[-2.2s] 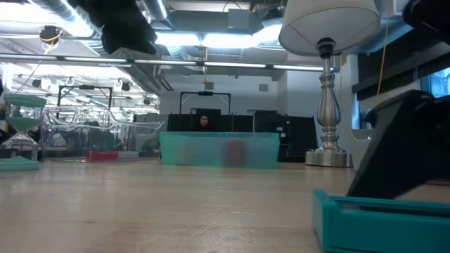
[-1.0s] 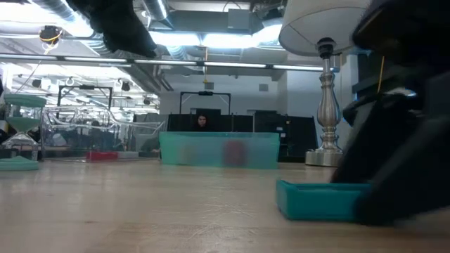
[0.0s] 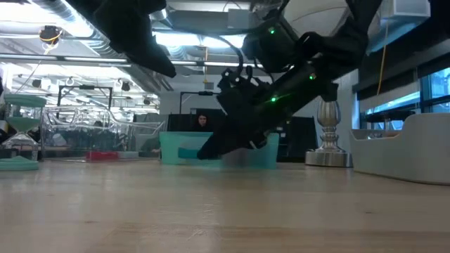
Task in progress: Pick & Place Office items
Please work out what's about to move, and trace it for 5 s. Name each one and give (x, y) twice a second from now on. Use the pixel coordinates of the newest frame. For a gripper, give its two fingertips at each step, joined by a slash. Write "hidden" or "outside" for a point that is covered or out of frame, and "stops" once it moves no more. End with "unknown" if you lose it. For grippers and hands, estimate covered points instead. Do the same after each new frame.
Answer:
small teal tray: (199, 154) (201, 160) (202, 165) (202, 167) (202, 167) (203, 167) (203, 133) (161, 92) (136, 100) (119, 119) (101, 138)
robot's left gripper: (175, 75)/(175, 71) (175, 75)/(175, 70) (174, 90)/(172, 89) (189, 139)/(186, 144) (218, 166)/(212, 173) (212, 175)/(210, 176) (213, 142)/(216, 137) (168, 89)/(175, 87) (124, 108)/(133, 109) (106, 133)/(117, 135) (105, 137)/(117, 139)
robot's right gripper: (199, 156)/(206, 157) (201, 163)/(211, 164) (208, 126)/(221, 135) (285, 89)/(287, 99) (335, 99)/(328, 107) (320, 93)/(320, 96) (325, 94)/(322, 99) (324, 94)/(321, 99) (322, 92)/(320, 98) stops

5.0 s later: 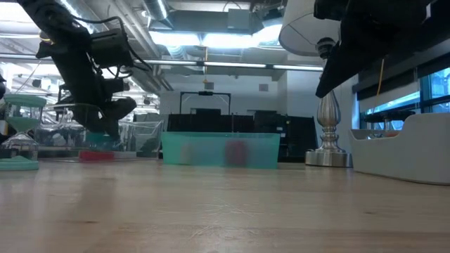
small teal tray: (101, 138) (109, 147) (117, 156) stops
robot's left gripper: (105, 137)/(117, 139) (117, 127)/(130, 128) (150, 99)/(155, 90) (65, 70)/(44, 38) (95, 76)/(86, 56) (95, 72)/(79, 52) (107, 70)/(90, 55) (72, 83)/(50, 68) (42, 89)/(23, 76) (36, 94)/(22, 85) (33, 101)/(23, 98)
robot's right gripper: (319, 91)/(318, 96) (319, 91)/(317, 96) (319, 91)/(317, 96) (317, 90)/(319, 97) (330, 95)/(327, 100) (337, 90)/(326, 98) (333, 86)/(323, 96) (331, 84)/(322, 95) stops

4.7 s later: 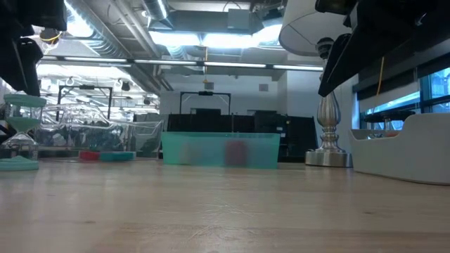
green hourglass: (21, 133) (21, 133) (21, 133) (21, 133) (20, 133) (21, 133) (21, 133) (100, 118) (181, 119) (227, 134) (224, 139)
robot's left gripper: (35, 97)/(22, 90) (35, 102)/(28, 99) (31, 108)/(29, 109) (27, 111)/(28, 111) (20, 132)/(20, 133) (26, 126)/(26, 126) (29, 120)/(31, 117) (98, 104)/(101, 93) (193, 105)/(202, 96) (226, 122)/(236, 118) (225, 126)/(235, 121)

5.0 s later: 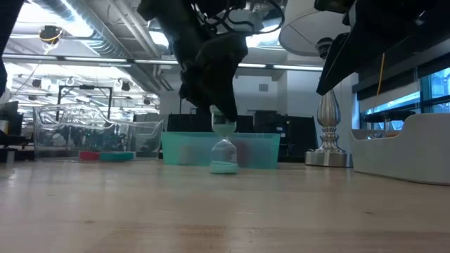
green hourglass: (224, 139) (224, 140) (224, 140) (224, 140) (224, 140) (224, 140) (224, 140) (224, 140) (223, 129) (291, 58) (383, 69)
robot's left gripper: (225, 126)/(235, 121) (223, 94)/(233, 85) (183, 42)/(192, 35) (149, 65)/(158, 62) (141, 75)/(149, 74) (141, 75)/(149, 74) (141, 75)/(149, 75) (141, 75)/(148, 75) (141, 75)/(148, 75) (137, 82)/(144, 82) (136, 83)/(144, 83)
robot's right gripper: (329, 80)/(319, 93) (328, 80)/(319, 93) (270, 36)/(277, 55) (242, 43)/(247, 62) (219, 76)/(225, 84) (205, 80)/(215, 94) (206, 106)/(215, 114) (209, 116)/(218, 122) (210, 106)/(217, 116) (273, 36)/(280, 50) (360, 42)/(369, 55)

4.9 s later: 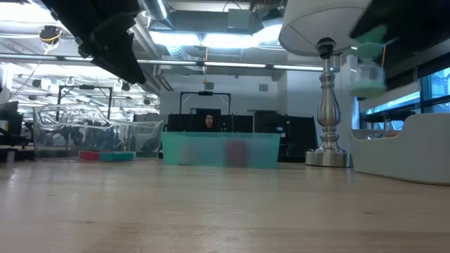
green hourglass: (370, 61) (436, 98) hidden hidden hidden hidden hidden hidden hidden hidden hidden
robot's left gripper: (136, 83)/(144, 83) (136, 83)/(144, 82) (137, 83)/(145, 82) (137, 82)/(145, 82) (137, 82)/(145, 82) (138, 82)/(146, 82) (136, 82)/(132, 70) (50, 34)/outside outside outside outside
robot's right gripper: (345, 37)/(354, 51) (408, 72)/(422, 77) (427, 116)/(445, 117) (416, 113)/(434, 115) (416, 114)/(435, 116) (433, 101)/outside outside/(389, 24) outside/(366, 7) outside/(384, 23) outside/(416, 28) outside

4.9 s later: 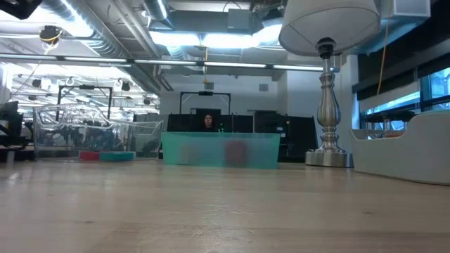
black hourglass: hidden hidden hidden hidden hidden (59, 90) (166, 116) (251, 138) (247, 138) (248, 119) (241, 126)
robot's left gripper: outside outside outside outside outside (103, 63)/(88, 54) (227, 98)/(233, 87) (250, 120)/(258, 119) (251, 118)/(260, 116) (251, 93)/(258, 86) (245, 89)/(251, 81)
robot's right gripper: outside/(448, 28) outside outside outside outside outside outside outside outside outside outside/(437, 35)

